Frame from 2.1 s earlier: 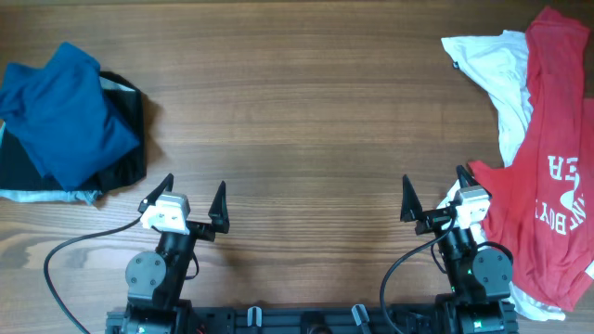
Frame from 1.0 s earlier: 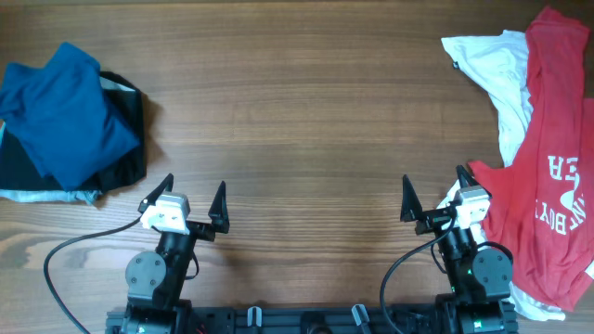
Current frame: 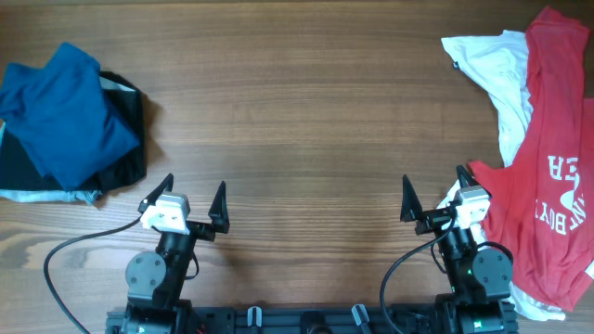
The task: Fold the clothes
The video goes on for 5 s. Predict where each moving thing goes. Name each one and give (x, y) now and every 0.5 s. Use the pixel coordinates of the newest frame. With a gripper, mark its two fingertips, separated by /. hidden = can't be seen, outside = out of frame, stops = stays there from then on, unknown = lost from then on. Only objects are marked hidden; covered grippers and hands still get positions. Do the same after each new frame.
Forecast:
robot's left gripper: (172, 177)/(221, 184) (172, 177)/(221, 184) (174, 179)/(221, 183) (178, 174)/(224, 174) (176, 167)/(224, 162) stops
robot's right gripper: (407, 177)/(456, 167) (406, 177)/(456, 167) (408, 175)/(453, 169) (421, 164)/(468, 167) (408, 154)/(455, 156) (447, 170)/(491, 188) (453, 181)/(493, 199) (457, 181)/(498, 200) (469, 186)/(507, 207) (474, 189)/(501, 205) (476, 190)/(495, 202)

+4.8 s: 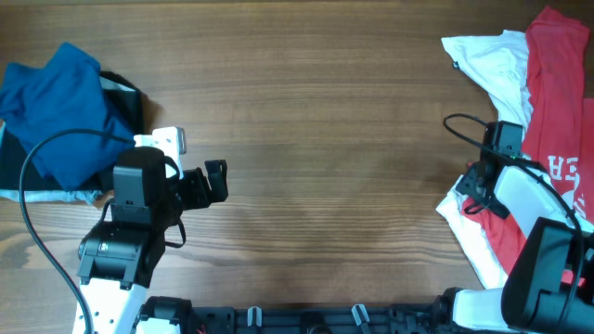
red T-shirt with white lettering: (549, 172) (549, 172) (551, 169) (546, 156) (498, 145) (451, 135) (421, 135) (420, 136) (423, 135) (312, 121) (299, 121)
white T-shirt with black lettering: (515, 174) (515, 174) (515, 174) (513, 175) (500, 178) (488, 181) (478, 183) (475, 184) (475, 184) (459, 187) (459, 187)
robot's left gripper: (176, 170)/(224, 165) (176, 170)/(224, 165) (176, 170)/(224, 165) (176, 170)/(224, 164) (176, 170)/(224, 164) (176, 170)/(224, 164) (180, 152)/(227, 145) (255, 164)/(293, 157) (304, 155)/(304, 155) (185, 117)/(218, 97) (283, 174)/(321, 169)
robot's right gripper: (473, 189)/(499, 204) (483, 195)/(488, 198) (487, 198)/(488, 198) (506, 153)/(506, 154) (374, 135)/(375, 134) (291, 134)/(291, 134) (333, 129)/(379, 121) (432, 131)/(479, 150) (431, 135)/(479, 154) (432, 137)/(481, 153) (435, 150)/(483, 165)

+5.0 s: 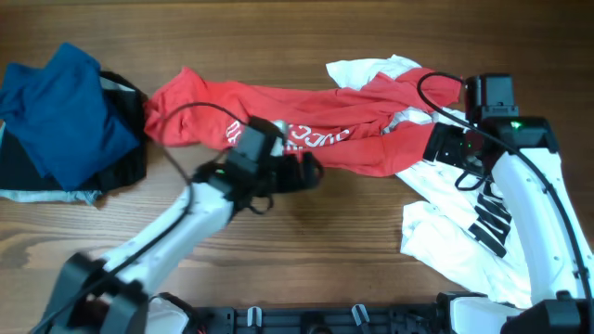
red T-shirt with white lettering: (299, 121) (299, 121) (299, 121) (299, 121) (297, 122) (297, 122) (297, 122) (295, 122) (282, 131) (269, 138) (259, 140)
robot's left gripper: (283, 174)/(321, 169) (339, 178)/(364, 176) (358, 170)/(381, 163) (364, 164)/(364, 164) (258, 176)/(258, 176) (333, 185)/(356, 176) (369, 189)/(389, 177) (348, 159)/(352, 155) (306, 184)/(306, 184) (200, 196)/(200, 196) (199, 194)/(199, 193)
robot's right gripper: (435, 150)/(483, 165) (435, 151)/(483, 167) (435, 154)/(483, 170) (435, 155)/(483, 170) (434, 155)/(483, 168) (432, 156)/(480, 170) (432, 157)/(480, 171) (432, 158)/(480, 172) (444, 154)/(492, 171) (424, 163)/(424, 163) (419, 147)/(420, 148)

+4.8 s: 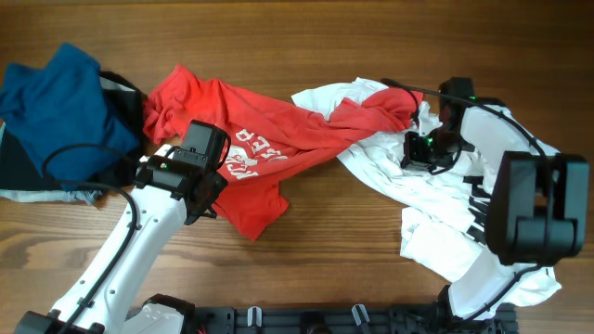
red T-shirt with white lettering: (260, 140) (258, 140) (257, 140) (256, 140) (268, 143) (271, 144) (271, 144) (275, 144) (293, 145) (302, 145) (303, 144)
white T-shirt with black lettering: (451, 186) (451, 185) (451, 184) (451, 183) (481, 194) (495, 200) (501, 201) stops
robot's left gripper: (199, 194)/(199, 194) (199, 194)/(199, 194) (198, 194)/(198, 194) (198, 195)/(198, 195) (198, 195)/(198, 195) (198, 196)/(198, 195) (198, 195)/(198, 195) (198, 195)/(198, 195) (174, 196)/(174, 196) stops
robot's right gripper: (403, 165)/(403, 165) (517, 142)/(518, 144) (418, 137)/(421, 138) (365, 141)/(368, 141) (506, 145)/(511, 149) (529, 124)/(539, 134) (370, 123)/(395, 122) (373, 137)/(374, 137) (407, 46)/(415, 47) (405, 135)/(443, 142) (405, 198)/(426, 202)

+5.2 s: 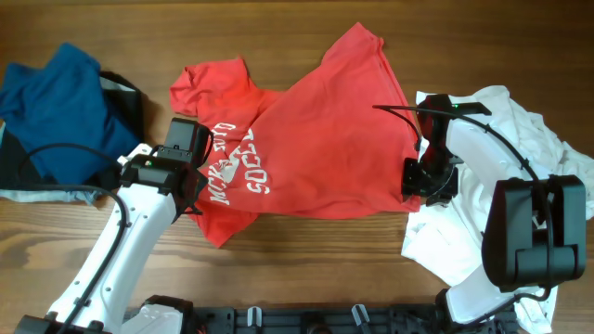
white T-shirt with black lettering: (501, 199) (501, 199) (501, 199) (501, 199) (501, 199) (501, 199) (502, 205) (503, 214) stops
robot's right gripper: (406, 200)/(426, 204) (431, 202)/(431, 202) (398, 202)/(414, 203) (404, 210)/(417, 211) (413, 207)/(414, 207) (408, 162)/(426, 166) (438, 127)/(438, 127) (510, 155)/(510, 155) (454, 137)/(464, 141) (405, 190)/(423, 195) (409, 192)/(414, 193)

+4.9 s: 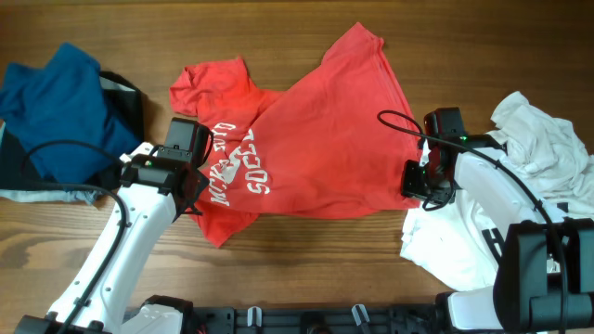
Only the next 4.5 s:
robot's right gripper: (404, 191)/(418, 195) (411, 192)/(412, 192) (400, 193)/(413, 196) (405, 197)/(410, 198) (409, 196)/(410, 197) (417, 197)/(417, 197) (431, 197)/(431, 197) stops

